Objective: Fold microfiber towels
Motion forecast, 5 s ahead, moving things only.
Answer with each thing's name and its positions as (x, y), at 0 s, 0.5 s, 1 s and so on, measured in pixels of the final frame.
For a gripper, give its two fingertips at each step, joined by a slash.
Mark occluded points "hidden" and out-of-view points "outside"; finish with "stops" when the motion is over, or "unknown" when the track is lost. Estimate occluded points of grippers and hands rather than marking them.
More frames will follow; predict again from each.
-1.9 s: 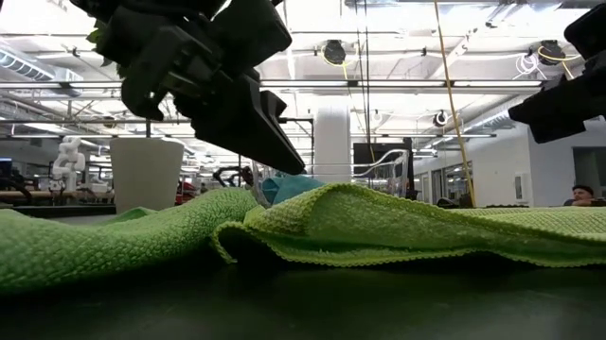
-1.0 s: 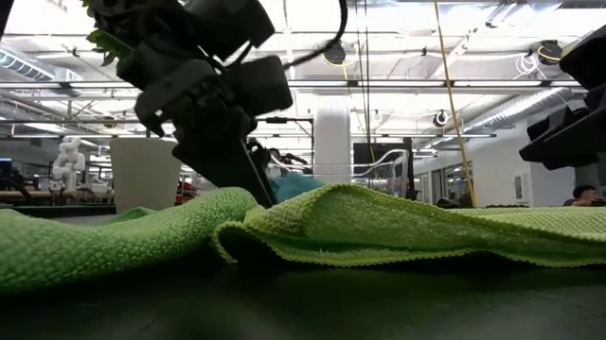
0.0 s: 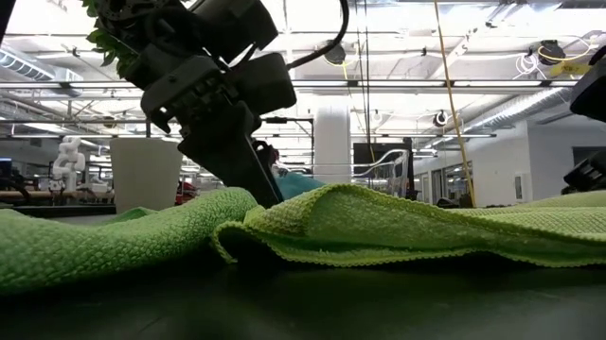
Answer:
yellow-green microfiber towel: (415, 228) (412, 229) (412, 230) (412, 230) (412, 230) (417, 230) (426, 231) (458, 227) (448, 228) (437, 231) (437, 231)
left gripper: (282, 217)/(278, 210) (286, 214)/(284, 208) (286, 214)/(284, 208) (285, 214)/(284, 208) (285, 214)/(284, 208) (284, 215)/(285, 209) (281, 217)/(286, 212) (281, 218)/(287, 212) (283, 218)/(289, 212) (282, 204)/(295, 205) (290, 205)/(291, 205)
right gripper: (598, 206)/(578, 195) outside outside (604, 219)/(589, 210) (604, 219)/(588, 210) (603, 219)/(585, 210) (600, 219)/(581, 210) (601, 185)/(577, 181) (574, 158)/(544, 149) (537, 148)/(516, 133) (535, 182)/(503, 187)

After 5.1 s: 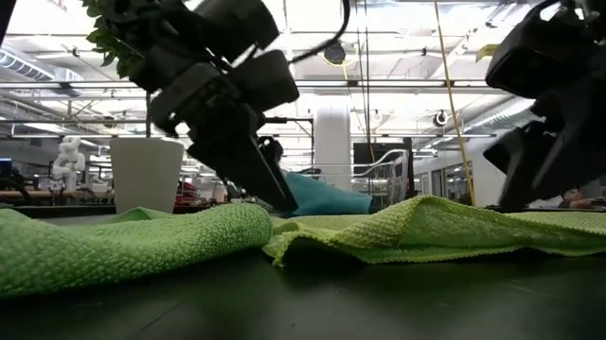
left gripper: (294, 209)/(289, 207) (281, 211)/(278, 198) (295, 208)/(289, 198) (303, 201)/(291, 193) (301, 198)/(279, 192) (299, 210)/(267, 212) (313, 212)/(284, 216) (312, 217)/(301, 211) (324, 200)/(310, 201) (322, 210)/(310, 208) (317, 216)/(306, 213)
right gripper: (540, 195)/(502, 207) (528, 219)/(511, 216) (514, 218)/(495, 216) (510, 218)/(490, 216) (516, 218)/(494, 215) (510, 216)/(487, 213) (514, 213)/(489, 211) (523, 204)/(497, 203) (543, 217)/(528, 212) (513, 219)/(501, 212) (520, 165)/(505, 151)

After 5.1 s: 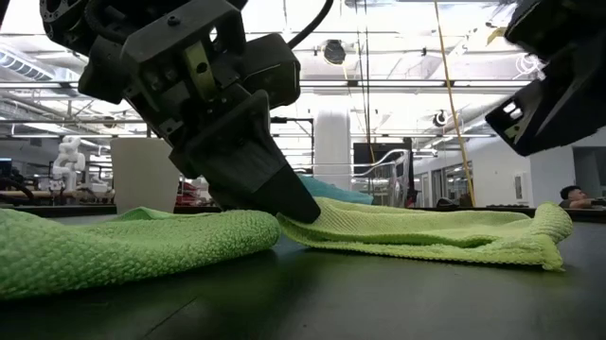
yellow-green microfiber towel: (430, 235) (464, 242) (461, 246) (458, 251) (454, 255) (446, 254) (440, 253) (440, 253) (451, 258) (458, 258) (462, 259)
green microfiber towel: (116, 249) (127, 262) (125, 262) (123, 262) stops
left gripper: (315, 217)/(305, 213) (365, 202)/(350, 206) (357, 180)/(340, 188) (349, 159)/(330, 171) (341, 137)/(320, 153) (279, 135)/(293, 143) (257, 86)/(265, 91) (333, 130)/(282, 144) (360, 239)/(329, 237) (370, 239)/(344, 238) (377, 238)/(357, 238)
right gripper: (524, 152)/(508, 136) (589, 176)/(568, 168) (563, 192)/(545, 184) (537, 208)/(523, 200) (511, 225)/(500, 215) (485, 205)/(478, 198) (484, 178)/(478, 167) (569, 171)/(550, 163) (598, 217)/(572, 212) outside outside

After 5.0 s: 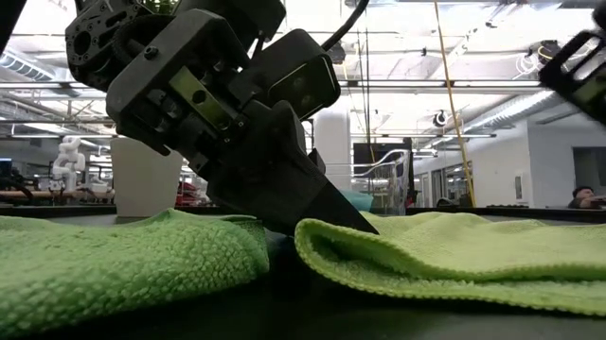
yellow-green microfiber towel: (462, 259) (465, 255) (472, 248) (472, 248) (471, 248) (470, 248) (469, 248) (469, 248) (469, 248) (469, 248) (477, 244)
left gripper: (377, 238)/(357, 238) (379, 235)/(362, 235) (381, 229)/(368, 230) stops

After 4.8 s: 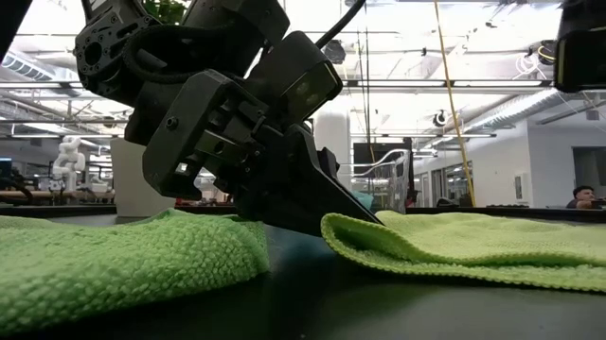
yellow-green microfiber towel: (469, 248) (489, 237) (495, 234) (487, 236) (482, 240) (476, 243) (467, 241) (462, 241) (462, 243) (461, 245) (459, 247)
left gripper: (384, 230)/(371, 231) (385, 231)/(372, 232) (386, 232)/(373, 233) (391, 237)/(377, 236) (391, 237)/(376, 236) (385, 230)/(365, 229) (358, 193)/(312, 195) (328, 185)/(300, 176) (294, 224)/(291, 212) (304, 215)/(277, 206) (326, 193)/(266, 187)
right gripper: outside outside (589, 142)/(575, 135) outside outside outside outside outside outside outside (576, 202)/(570, 192)

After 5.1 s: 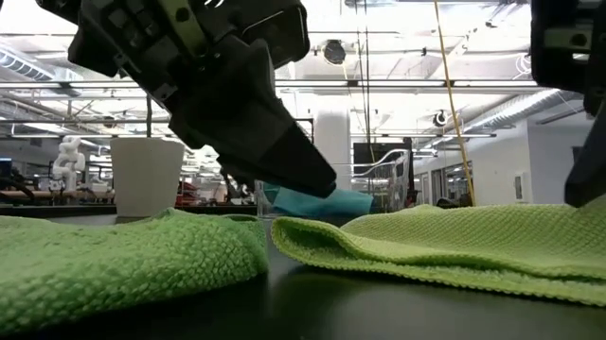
yellow-green microfiber towel: (458, 247) (447, 243) (435, 239) (440, 228) (469, 206) (456, 179) (431, 151) (433, 134) (444, 116) (457, 121) (446, 155)
left gripper: (330, 189)/(263, 183) (313, 208)/(273, 199) (296, 227)/(283, 215) (285, 218)/(292, 205) (283, 167)/(300, 156) (288, 156)/(301, 143) (296, 155)/(302, 138) (315, 106)/(313, 95) outside (326, 34)/(316, 30) (335, 81)/(325, 76)
right gripper: (576, 202)/(570, 192) (556, 223)/(544, 207) (537, 244)/(518, 223) (517, 229)/(497, 206) (496, 159)/(482, 141) (459, 104)/(454, 88) (419, 52)/(423, 39) (433, 27)/(433, 16) outside outside (449, 74)/(453, 63)

